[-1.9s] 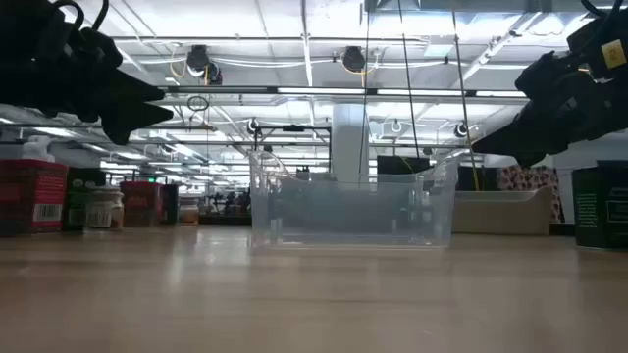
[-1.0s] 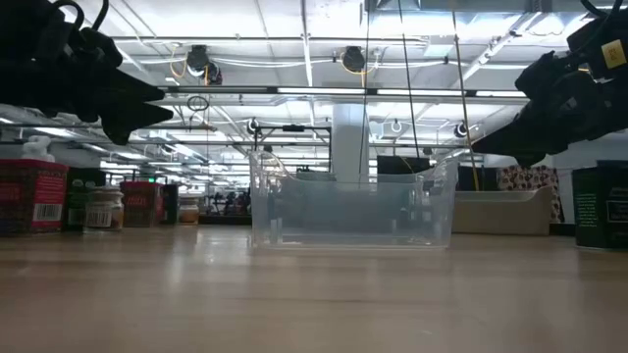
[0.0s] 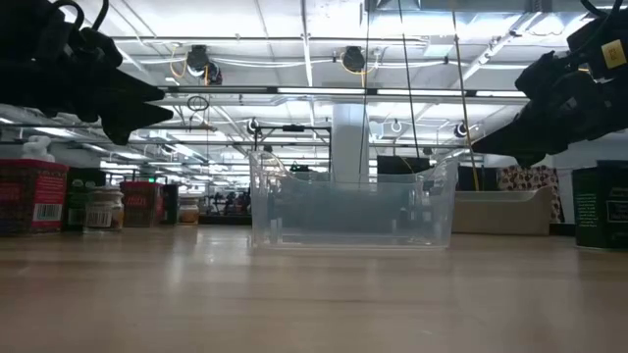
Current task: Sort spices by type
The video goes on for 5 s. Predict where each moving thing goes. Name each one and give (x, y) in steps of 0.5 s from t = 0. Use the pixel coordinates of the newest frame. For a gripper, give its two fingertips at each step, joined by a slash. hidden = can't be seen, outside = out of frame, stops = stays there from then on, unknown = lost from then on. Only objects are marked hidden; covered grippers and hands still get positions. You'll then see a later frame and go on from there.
robot's left gripper: (173, 118)/(163, 99) (173, 118)/(163, 99) (174, 110)/(163, 99) (173, 41)/(159, 11) (177, 60)/(167, 32) (199, 45)/(188, 24) (226, 73)/(214, 59) stops
robot's right gripper: (473, 147)/(473, 147) (473, 147)/(473, 147) (471, 142)/(471, 142) (459, 56)/(459, 56) (431, 46)/(429, 51) (470, 31)/(459, 45) (592, 76)/(562, 90) outside/(596, 131) outside/(601, 163) stops

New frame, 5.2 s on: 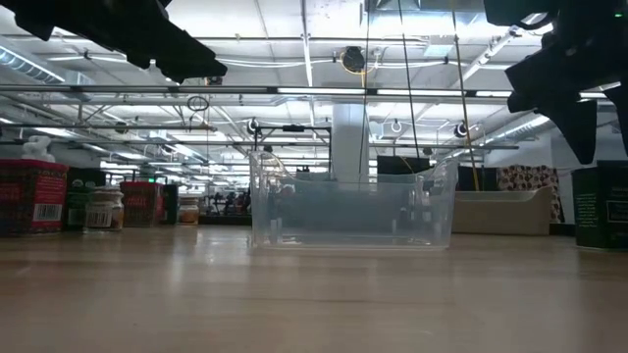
dark green spice tin: (605, 208) (605, 208) (606, 208) (521, 174) (415, 132) (373, 133) (374, 165) (380, 189) (379, 196) stops
robot's left gripper: (227, 71)/(214, 58) (227, 72)/(214, 59) (227, 72)/(214, 59) (227, 72)/(214, 59) (227, 72)/(214, 59) (225, 76)/(212, 64) (225, 76)/(212, 64) (225, 76)/(212, 64) (225, 76)/(212, 64) (225, 76)/(212, 64) (222, 50)/(202, 28)
robot's right gripper: outside/(593, 164) outside/(603, 190) outside/(599, 191) (593, 128)/(575, 131) (419, 85)/(413, 91) (383, 141)/(377, 143) (380, 154)/(375, 155) (394, 179)/(388, 179) (393, 181)/(385, 180) (382, 135)/(376, 138) (410, 36)/(406, 51)

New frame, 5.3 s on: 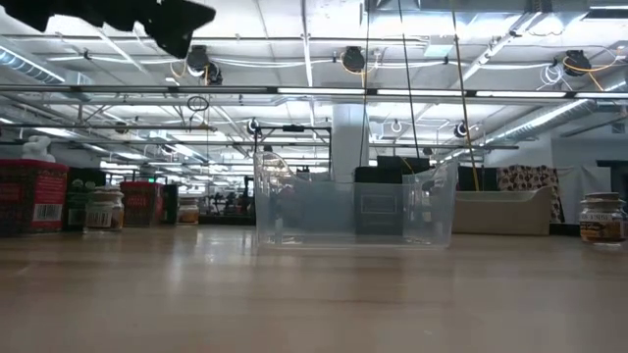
robot's left gripper: (214, 12)/outside (207, 11)/outside (207, 50)/(173, 24) (208, 87)/(175, 63) (213, 75)/(181, 49) stops

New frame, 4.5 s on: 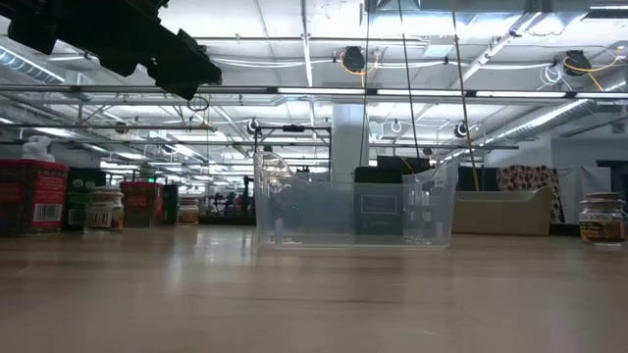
dark green spice tin: hidden hidden hidden hidden hidden hidden hidden (431, 93) (366, 129) (368, 138) (380, 164)
robot's right gripper: outside outside outside outside outside outside outside (420, 67)/(412, 72) (387, 113)/(379, 114) (385, 121)/(378, 124) (403, 147)/(398, 148)

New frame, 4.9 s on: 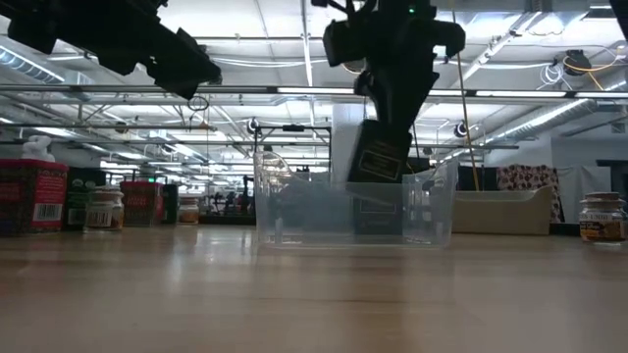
dark green spice tin: (379, 162) (384, 175) (389, 187) (394, 200) stops
robot's left gripper: (216, 74)/(181, 49) (216, 74)/(181, 49) (216, 74)/(181, 50) (216, 75)/(181, 50) (219, 67)/(185, 40) (151, 62)/(129, 40) (136, 87)/(136, 79) (105, 122)/(105, 115) stops
robot's right gripper: (396, 146)/(391, 147) (403, 158)/(399, 159) (404, 164)/(397, 164) (402, 165)/(394, 163) (406, 149)/(398, 149) (367, 76)/(360, 83) (252, 0)/(256, 15) (242, 24)/(250, 38) (146, 2)/(163, 24) outside outside

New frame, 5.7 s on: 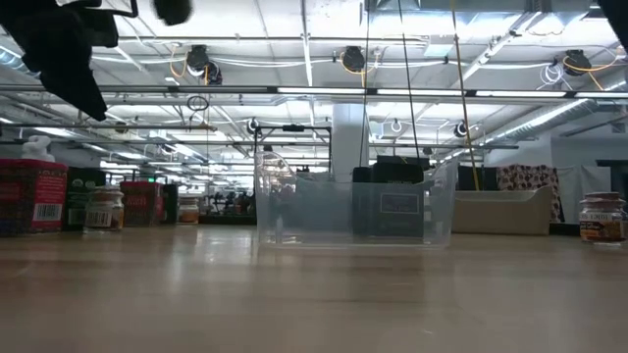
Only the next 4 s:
robot's left gripper: (105, 123)/(106, 114) (84, 93)/(68, 61) (85, 89)/(71, 56) (44, 62)/(9, 11) outside outside outside outside outside

